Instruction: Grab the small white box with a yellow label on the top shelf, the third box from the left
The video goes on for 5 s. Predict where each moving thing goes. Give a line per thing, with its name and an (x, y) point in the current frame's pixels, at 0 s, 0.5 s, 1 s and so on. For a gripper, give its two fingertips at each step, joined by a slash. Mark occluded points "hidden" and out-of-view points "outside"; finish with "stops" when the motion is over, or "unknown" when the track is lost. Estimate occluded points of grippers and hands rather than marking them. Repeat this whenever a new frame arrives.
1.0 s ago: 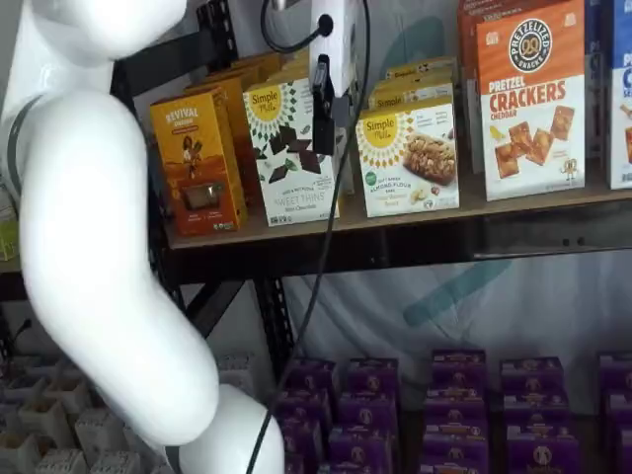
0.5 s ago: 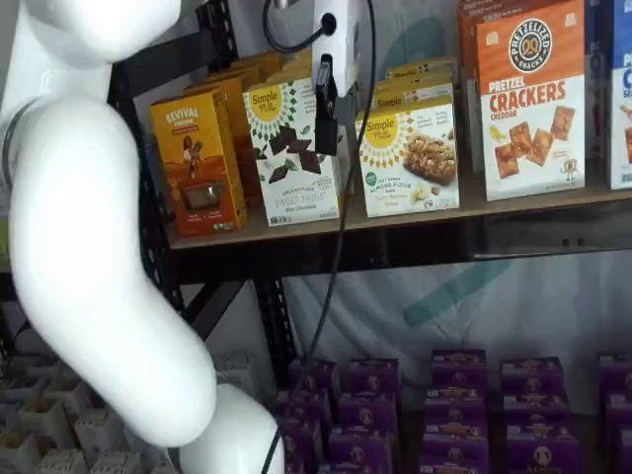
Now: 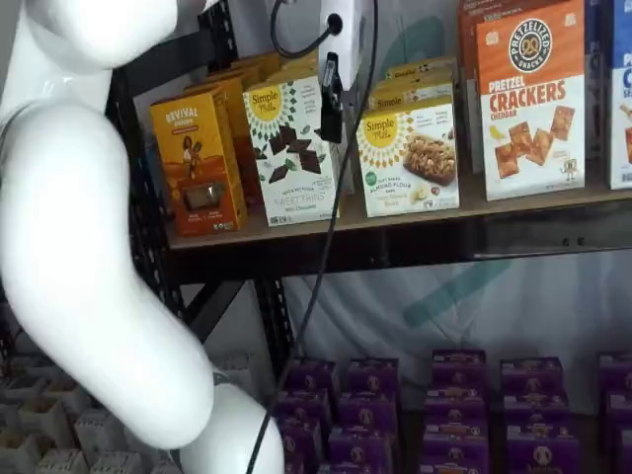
gripper: (331, 139)/(346, 103) (343, 136)/(355, 101) (352, 134)/(364, 101) (361, 137)/(372, 108) (373, 143)/(382, 117) (373, 146)/(382, 124) (376, 146)/(384, 125) (377, 145)/(385, 124) (380, 145)/(387, 127) (381, 144)/(386, 129) (382, 144)/(386, 133)

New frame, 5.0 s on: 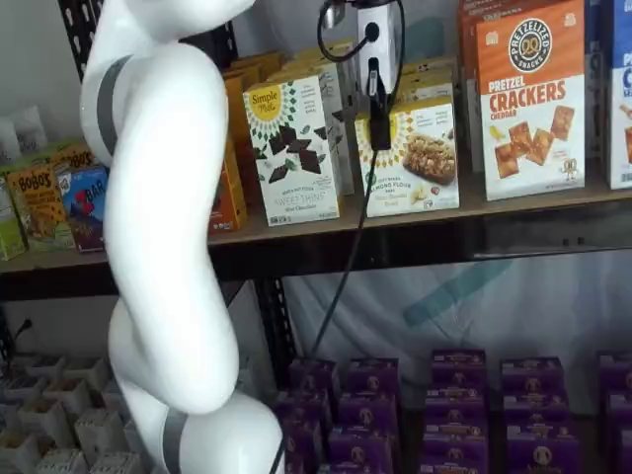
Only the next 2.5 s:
white and yellow almond flour bar box: (407, 158) (407, 158) (402, 159) (396, 163) (389, 167) (385, 170)
gripper: (382, 144)/(386, 133) (382, 144)/(385, 135) (379, 144)/(382, 137) (372, 142)/(375, 135) (364, 146)/(367, 139) (357, 154)/(361, 148)

